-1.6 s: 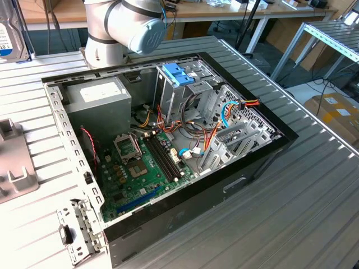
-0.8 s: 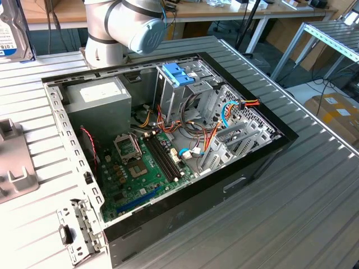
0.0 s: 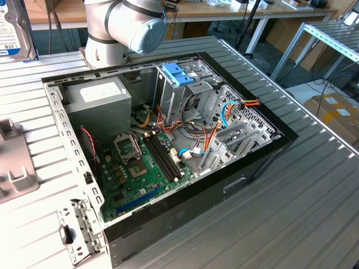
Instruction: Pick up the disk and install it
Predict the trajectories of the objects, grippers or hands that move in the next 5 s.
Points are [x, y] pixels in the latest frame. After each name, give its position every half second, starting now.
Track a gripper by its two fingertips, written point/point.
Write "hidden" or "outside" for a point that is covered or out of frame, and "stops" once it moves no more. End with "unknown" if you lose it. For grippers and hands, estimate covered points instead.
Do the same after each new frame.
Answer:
hard disk in blue caddy: [0, 13] [1, 13] [1, 13] [2, 13] [2, 13] [4, 14] [6, 14] [7, 15] [9, 15] [10, 17] [12, 18]

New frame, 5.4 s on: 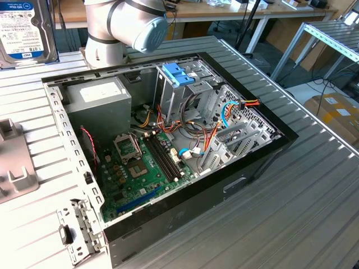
hard disk in blue caddy: [12, 19] [13, 20] [14, 21] [15, 22] [16, 23] [17, 24] [18, 25] [20, 26] [21, 27] [22, 28] [24, 29]
gripper: outside outside outside outside outside outside outside outside outside outside outside/[2, 25]

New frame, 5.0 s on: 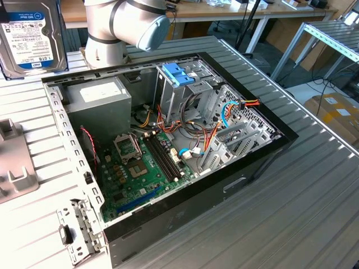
hard disk in blue caddy: [24, 29] [25, 29] [27, 30] [29, 31] [31, 31] [32, 32] [34, 33] [36, 34] [38, 34] [40, 35] [42, 36]
gripper: outside/[2, 25] [1, 17]/[4, 26] [3, 17]/[7, 26] [5, 18]/[9, 27] [7, 19]/[11, 28] [9, 19]/[13, 29] [11, 20]/[15, 29] [13, 20]/[17, 30] [16, 21]/[20, 31] [18, 22]/[22, 31] [20, 22]/[24, 32]

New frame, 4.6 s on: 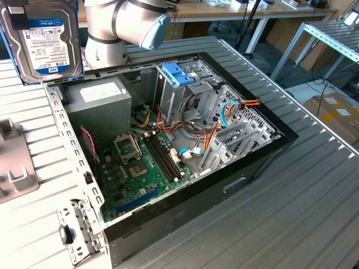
hard disk in blue caddy: [40, 35] [42, 36] [44, 36] [45, 37] [47, 38] [49, 39] [50, 39] [52, 40] [54, 40] [56, 41] [57, 42]
gripper: [18, 22]/[23, 31] [20, 22]/[25, 32] [23, 23]/[27, 32] [25, 24]/[29, 33] [27, 24]/[31, 34] [28, 25]/[33, 34] [30, 25]/[35, 35] [32, 26]/[37, 35] [34, 27]/[39, 36] [36, 27]/[40, 37] [37, 28]/[42, 37]

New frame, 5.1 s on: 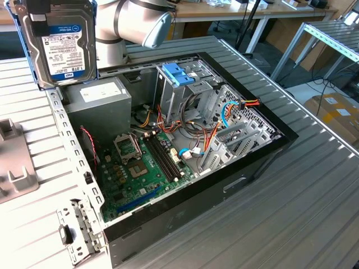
hard disk in blue caddy: [58, 42] [61, 43] [63, 43] [66, 44] [69, 44] [72, 45] [75, 45] [78, 46] [81, 46] [84, 46] [87, 46]
gripper: [38, 28]/[43, 37] [40, 29]/[45, 38] [43, 29]/[48, 39] [46, 30]/[52, 40] [50, 31]/[55, 40] [53, 31]/[58, 41] [56, 32]/[62, 41] [59, 32]/[65, 41] [63, 32]/[68, 42] [66, 32]/[72, 42] [70, 33]/[75, 42]

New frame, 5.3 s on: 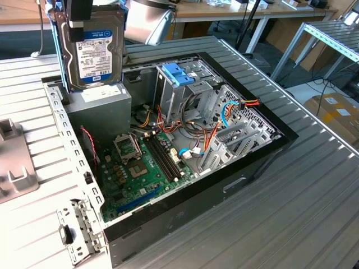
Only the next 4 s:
hard disk in blue caddy: [89, 47] [92, 47] [95, 47] [98, 47] [101, 48] [104, 48] [107, 49] [111, 49] [115, 50]
gripper: [71, 33]/[77, 42] [74, 33]/[80, 42] [77, 33]/[83, 42] [80, 33]/[86, 43] [84, 33]/[90, 43] [87, 34]/[94, 43] [90, 34]/[97, 43] [94, 34]/[100, 43] [98, 35]/[104, 44]

